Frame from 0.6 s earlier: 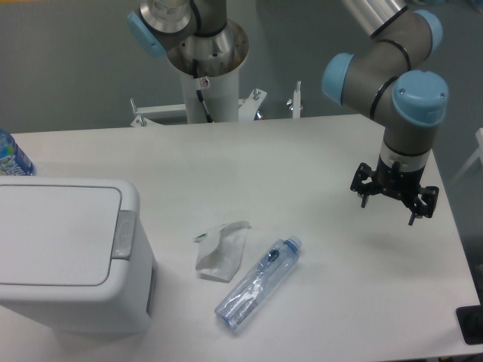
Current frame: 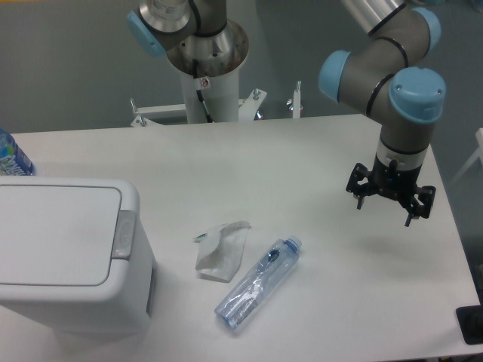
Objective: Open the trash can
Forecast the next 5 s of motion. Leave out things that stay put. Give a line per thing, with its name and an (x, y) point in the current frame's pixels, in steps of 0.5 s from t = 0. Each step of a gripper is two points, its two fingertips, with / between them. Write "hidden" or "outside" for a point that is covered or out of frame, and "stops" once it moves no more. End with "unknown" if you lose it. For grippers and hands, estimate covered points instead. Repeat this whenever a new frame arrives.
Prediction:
white trash can lid: (56, 235) (56, 235) (56, 235) (56, 235) (56, 235) (56, 235) (56, 235) (34, 225) (4, 211) stops
gripper: (409, 222)/(365, 206) (393, 233)/(346, 219) (351, 250)/(301, 242) (284, 258)/(229, 251) (225, 252)/(165, 241) (184, 258)/(126, 244) (180, 257)/(122, 243) (181, 254)/(122, 240) (186, 254)/(128, 241) (192, 254)/(133, 242) (307, 248)/(251, 244)

